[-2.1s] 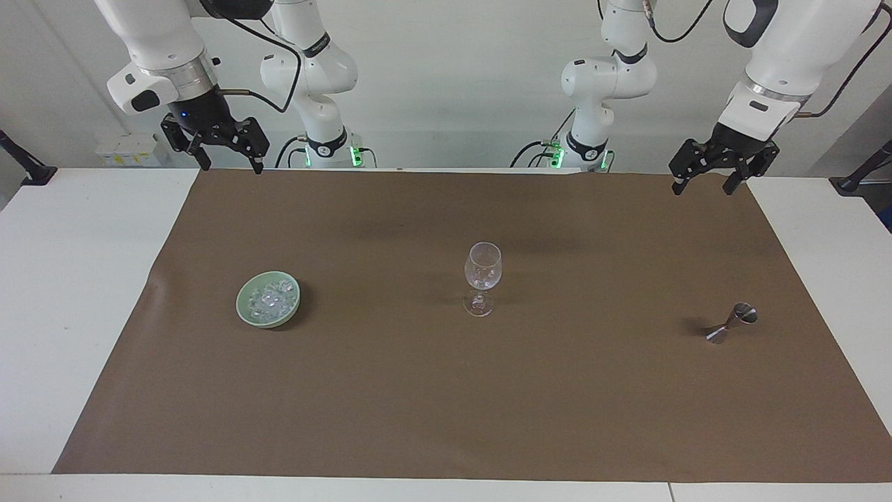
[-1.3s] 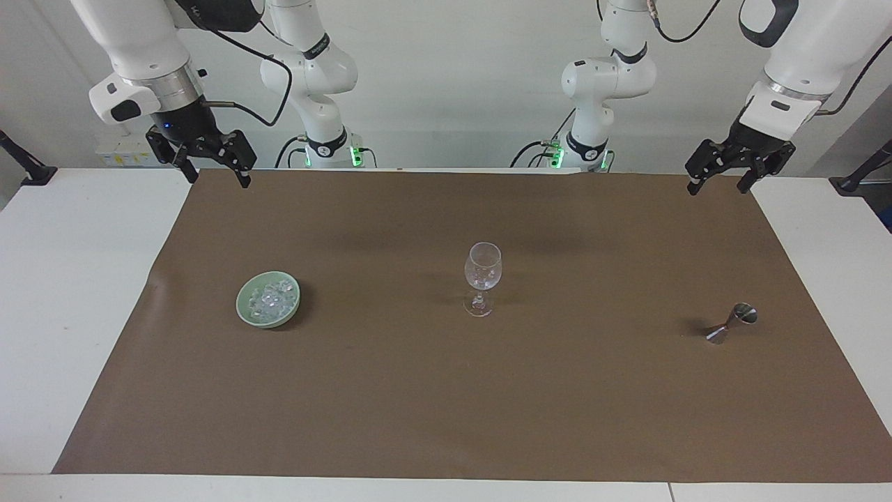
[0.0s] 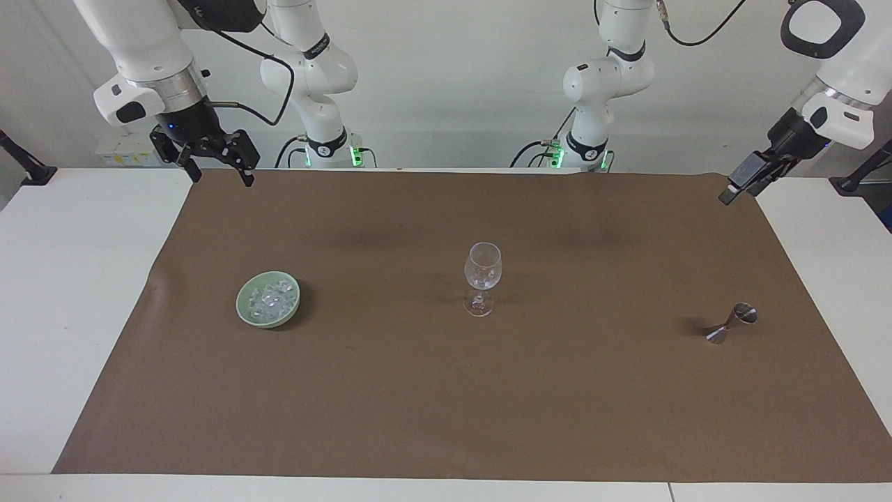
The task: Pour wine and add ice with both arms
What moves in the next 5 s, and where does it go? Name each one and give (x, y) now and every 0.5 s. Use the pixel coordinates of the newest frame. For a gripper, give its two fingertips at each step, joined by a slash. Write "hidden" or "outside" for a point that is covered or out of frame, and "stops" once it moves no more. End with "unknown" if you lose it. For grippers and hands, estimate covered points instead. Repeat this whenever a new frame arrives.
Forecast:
robot's left gripper: (730, 202)/(749, 193) (749, 210)/(745, 192) (778, 222)/(750, 201) (795, 230)/(756, 206) (798, 242)/(754, 216) (789, 257)/(746, 230) (778, 276)/(738, 249) (772, 292)/(734, 265) (770, 302)/(732, 277) (758, 311)/(721, 286) (747, 315)/(711, 291)

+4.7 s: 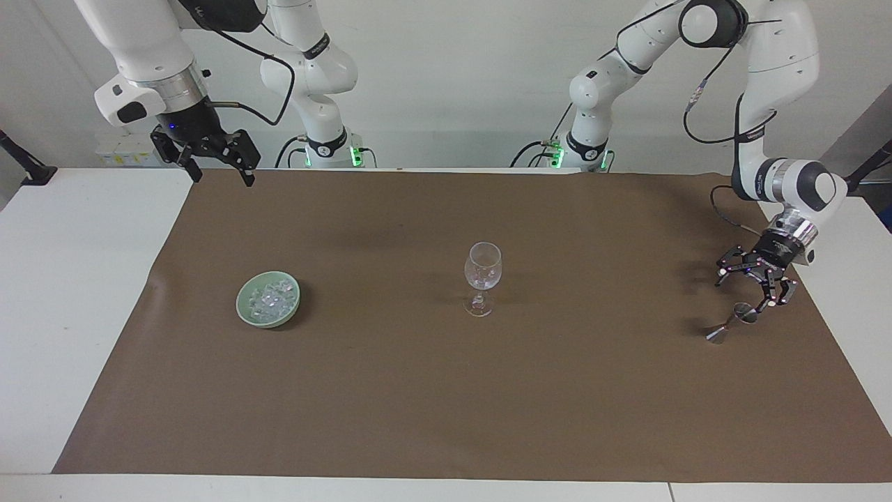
robot's left gripper: (755, 313)/(717, 289) (744, 317)/(708, 293) (744, 321)/(708, 297) (743, 326)/(706, 303) (743, 328)/(705, 305) (744, 328)/(705, 306) (747, 329)/(708, 308) (745, 332)/(708, 312) (742, 332)/(711, 316) stops

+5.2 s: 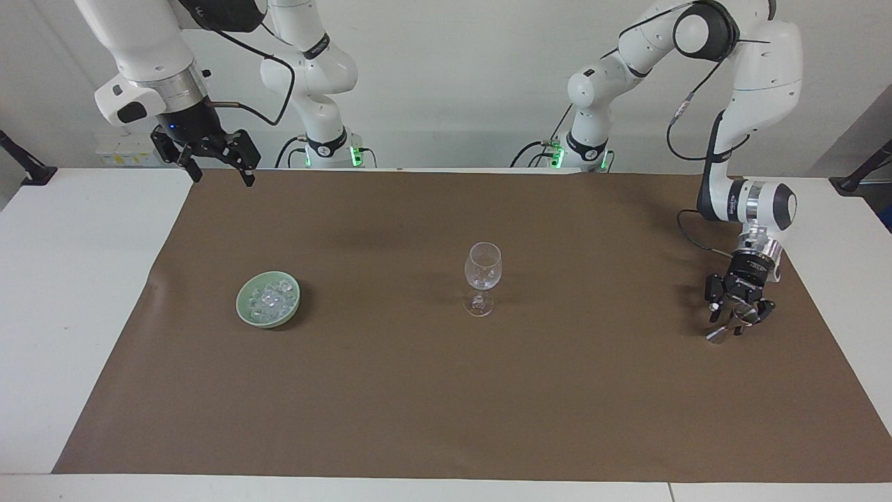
steel jigger: (732, 323) (732, 323) (732, 323) (732, 323) (733, 324) (733, 326) (718, 326) (679, 318) (635, 306) (600, 293) (557, 277)
robot's left gripper: (739, 334)/(716, 322) (739, 333)/(718, 323) (739, 333)/(721, 324) (735, 332)/(726, 327) (734, 332)/(725, 328) (736, 334)/(726, 330) (723, 334)/(713, 329) (687, 334)/(676, 329) (634, 319)/(623, 314) (593, 297)/(583, 292) (565, 288)/(557, 284)

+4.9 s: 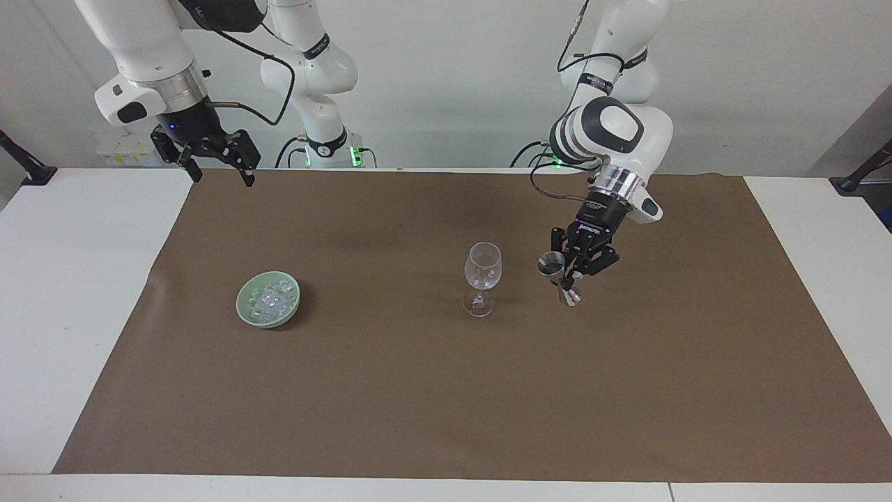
steel jigger: (559, 278) (542, 272) (535, 269) (527, 267) (522, 265) (518, 262) stops
robot's left gripper: (567, 289)/(558, 285) (550, 283)/(543, 279) (540, 279)/(533, 275) (532, 275)/(526, 273) (527, 274)/(522, 271) (523, 271)/(518, 269) (522, 270)/(518, 268) stops

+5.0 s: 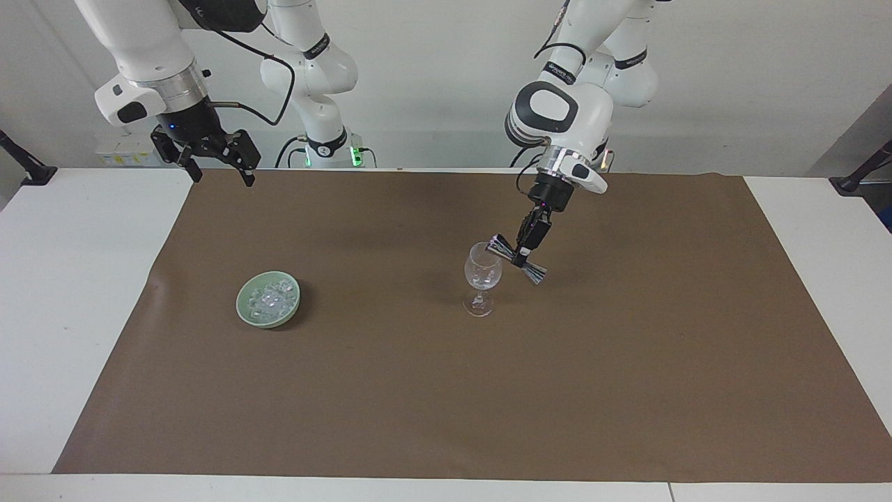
steel jigger: (516, 259) (517, 259) (513, 257) (516, 258) (514, 257) (513, 256) (513, 255) (524, 258) (551, 264) (596, 264) (652, 260)
robot's left gripper: (518, 266)/(516, 265) (519, 266)/(518, 265) (517, 265)/(516, 264) (518, 265)/(518, 265) (517, 264)/(517, 265) (515, 264)/(517, 264) (515, 263)/(517, 264) (515, 261)/(517, 262) (536, 268)/(537, 268) (608, 273)/(603, 273) (675, 266)/(665, 266)

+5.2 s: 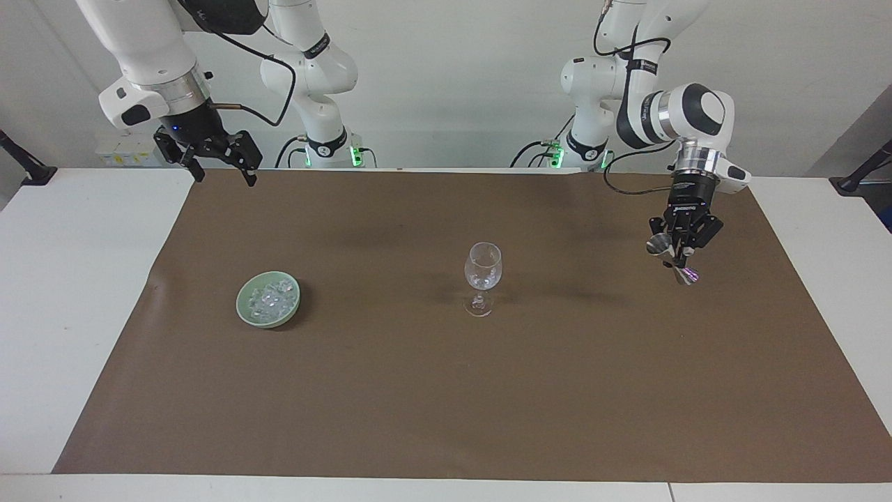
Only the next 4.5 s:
steel jigger: (670, 259) (706, 259) (715, 271) (719, 283) (721, 290) (721, 296) (721, 297) (718, 299) stops
robot's left gripper: (691, 267)/(681, 266) (718, 270)/(707, 269) (720, 282)/(710, 280) (725, 298)/(715, 295) (725, 304)/(715, 302) (723, 306)/(714, 303) (723, 306)/(713, 303) (721, 307)/(712, 304) (716, 310)/(707, 307) (716, 313)/(707, 310)
robot's right gripper: (202, 178)/(250, 182) (204, 198)/(252, 200) (222, 234)/(269, 226) (235, 266)/(277, 248) (241, 294)/(281, 273) (249, 307)/(285, 285) (256, 306)/(281, 291) (257, 307)/(279, 294) (263, 304)/(273, 298) (260, 303)/(270, 297)

